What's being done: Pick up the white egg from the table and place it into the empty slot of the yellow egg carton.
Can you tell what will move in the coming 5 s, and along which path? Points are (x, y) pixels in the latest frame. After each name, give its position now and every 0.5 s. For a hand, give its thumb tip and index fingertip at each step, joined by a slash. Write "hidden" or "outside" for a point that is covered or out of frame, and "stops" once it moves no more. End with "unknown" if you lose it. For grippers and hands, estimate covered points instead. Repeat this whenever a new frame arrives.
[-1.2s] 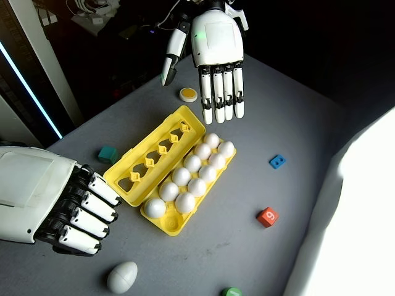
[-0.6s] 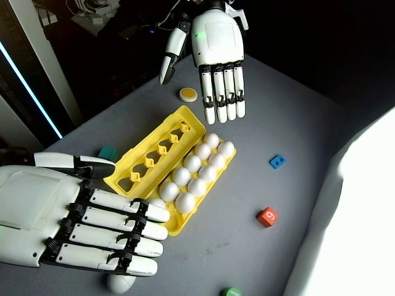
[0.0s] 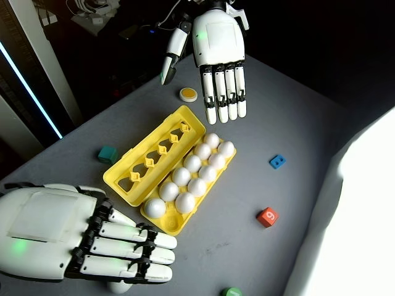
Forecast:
left robot hand: (112, 222)/(139, 234) (115, 241)/(143, 254) (118, 261)/(147, 274) (120, 276)/(149, 289) (117, 277)/(143, 285) (114, 277)/(137, 282) (132, 254)/(156, 258) (150, 231)/(175, 234) (161, 217)/(188, 218) (163, 215)/(189, 215) (165, 210)/(195, 212)

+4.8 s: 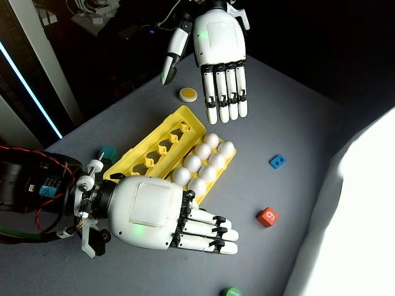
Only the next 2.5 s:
left robot hand: (164, 214)/(190, 213) (167, 203)/(202, 211) (167, 204)/(199, 215) (117, 199)/(147, 220) (89, 199)/(111, 234) (91, 213)/(93, 237)

